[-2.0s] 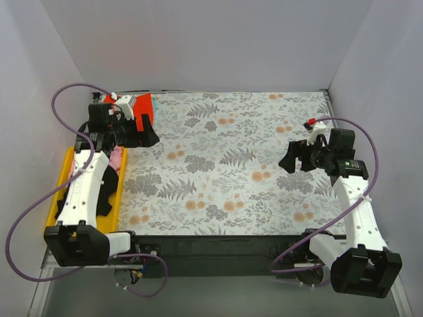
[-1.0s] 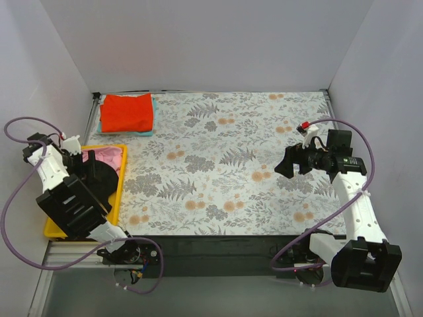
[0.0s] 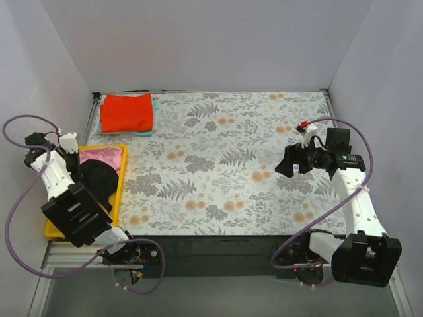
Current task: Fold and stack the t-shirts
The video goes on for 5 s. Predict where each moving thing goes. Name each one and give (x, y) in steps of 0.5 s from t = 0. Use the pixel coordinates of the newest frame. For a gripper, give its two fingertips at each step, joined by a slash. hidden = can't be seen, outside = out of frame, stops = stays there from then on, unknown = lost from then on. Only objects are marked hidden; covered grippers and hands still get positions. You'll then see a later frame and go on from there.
black t-shirt: (91, 188) (112, 148) (137, 101) (168, 88) (184, 148) (190, 168) (190, 168) (190, 168) (190, 168) (190, 167) (190, 162)
robot's left gripper: (81, 178)/(82, 177) (55, 100)/(57, 100) (96, 28)/(98, 28) (121, 24)/(123, 25) (134, 109)/(148, 111) (153, 172)/(164, 179) (190, 185)/(192, 205) (211, 204)/(201, 220) (215, 209)/(203, 217) (213, 208)/(209, 210) (216, 175)/(215, 176)
robot's right gripper: (276, 168)/(291, 161) (276, 168)/(291, 161) (276, 167)/(292, 160) (276, 167)/(292, 160) (266, 164)/(281, 155) (221, 157)/(229, 148) (219, 160)/(226, 153) (220, 161)/(221, 160) (220, 164)/(220, 164) (220, 165)/(220, 165) (240, 163)/(240, 163)

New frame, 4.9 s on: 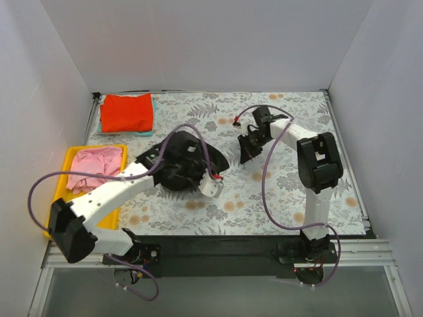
black t-shirt: (190, 162) (189, 161) (179, 159) (175, 158) (181, 149) (216, 163) (233, 170) stops
robot's left gripper: (216, 175)/(215, 176) (165, 139)/(166, 141) (122, 122)/(123, 122) (128, 115)/(130, 116) (165, 97)/(166, 98) (283, 131)/(285, 133) (200, 115)/(211, 120) (168, 129)/(180, 133) (178, 132)/(188, 136) (197, 135)/(206, 139) (198, 150)/(201, 151)
robot's right gripper: (240, 163)/(240, 163) (248, 158)/(251, 156) (222, 167)/(227, 162) (237, 145)/(237, 145) (237, 130)/(245, 121) (303, 118)/(315, 112) (290, 158)/(296, 152) (290, 192)/(295, 185) (293, 180)/(304, 172) (295, 185)/(303, 181) (294, 188)/(294, 188)

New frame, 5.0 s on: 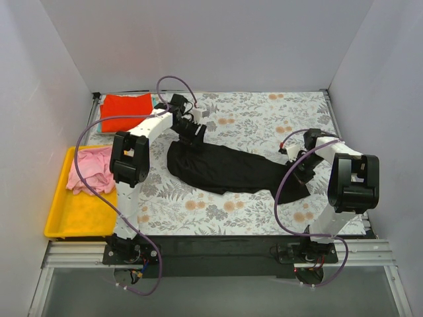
black t-shirt: (233, 170) (223, 151) (217, 146) (212, 151) (211, 153) (212, 154) (215, 156) (222, 162) (217, 156) (216, 153) (221, 156)
robot's left gripper: (196, 148)/(203, 152) (203, 112)/(204, 112) (186, 155)/(187, 156) (167, 165)/(178, 177) (169, 140)/(181, 148) (181, 127)/(193, 131) (184, 128)/(184, 128) (150, 179)/(151, 179) (142, 142)/(143, 142) (130, 125)/(131, 125) (143, 85)/(144, 85)
robot's right gripper: (295, 189)/(295, 189) (297, 149)/(297, 149) (283, 164)/(293, 160) (267, 163)/(275, 159) (271, 164)/(271, 164) (276, 167)/(276, 167) (285, 165)/(285, 165) (299, 176)/(299, 176) (310, 167)/(310, 167) (322, 142)/(322, 142) (337, 95)/(337, 95)

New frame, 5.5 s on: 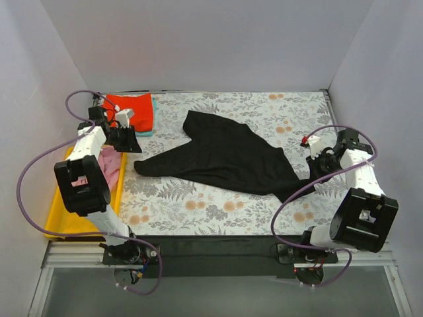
black t-shirt: (226, 159) (226, 160) (227, 161) (228, 162) (231, 165) (234, 175) (237, 181) (237, 182) (238, 188) stops
robot's left gripper: (139, 151)/(142, 151) (160, 139)/(168, 142) (162, 152)/(171, 156) (178, 144)/(186, 147) (160, 143)/(169, 143) (147, 142)/(156, 142) stops
robot's right gripper: (311, 180)/(311, 180) (310, 182)/(310, 182) (310, 185)/(310, 185) (300, 196)/(307, 184) (268, 157)/(271, 153) (274, 175)/(274, 175) (248, 179)/(248, 178) (247, 149)/(247, 149) (258, 174)/(258, 174) (254, 159)/(257, 155) (259, 145)/(265, 140)

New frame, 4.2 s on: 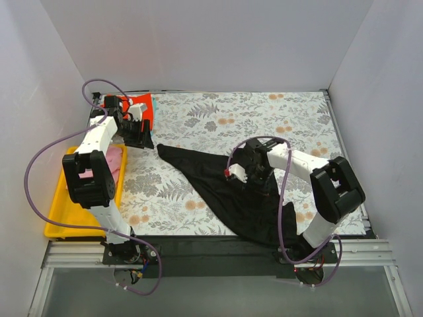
black t-shirt: (238, 190) (238, 190) (238, 190) (240, 185) (243, 178) (249, 175) (251, 181) (251, 181) (251, 181) (249, 158) (245, 118)
robot's left gripper: (144, 147)/(154, 147) (146, 145)/(155, 145) (147, 144)/(156, 143) (147, 143)/(156, 143) (146, 143)/(155, 143) (151, 137)/(159, 137) (176, 133)/(182, 134) (182, 131)/(188, 132) (187, 135)/(189, 135) (184, 112)/(185, 113) (146, 75)/(147, 75)
robot's right gripper: (258, 202)/(258, 202) (260, 137)/(265, 132) (260, 145)/(267, 140) (259, 150)/(263, 147) (262, 140)/(262, 140) (296, 130)/(296, 130) (295, 137)/(295, 137) (295, 139)/(295, 139) (295, 139)/(295, 139) (304, 110)/(304, 110) (360, 58)/(360, 58)

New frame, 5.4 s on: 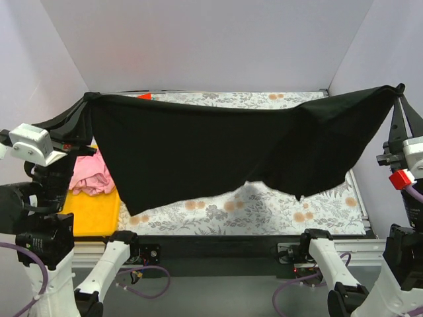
black t-shirt: (233, 145) (226, 190) (225, 199) (223, 183) (223, 180) (223, 182) (223, 185) (222, 190) stops
robot's left gripper: (87, 93)/(89, 94) (132, 104)/(134, 105) (163, 138)/(164, 139) (164, 126)/(165, 126) (161, 125)/(161, 125) (163, 131)/(163, 132) (159, 132)/(159, 132) (157, 139)/(158, 140) (158, 150)/(158, 151) (157, 152)/(158, 153) (151, 155)/(152, 159)
robot's right gripper: (398, 83)/(398, 83) (323, 99)/(323, 99) (287, 126)/(287, 126) (278, 107)/(278, 107) (280, 110)/(280, 110) (280, 118)/(280, 118) (282, 127)/(282, 127) (280, 150)/(280, 150) (280, 159)/(280, 159) (280, 159)/(280, 159) (282, 169)/(286, 158)

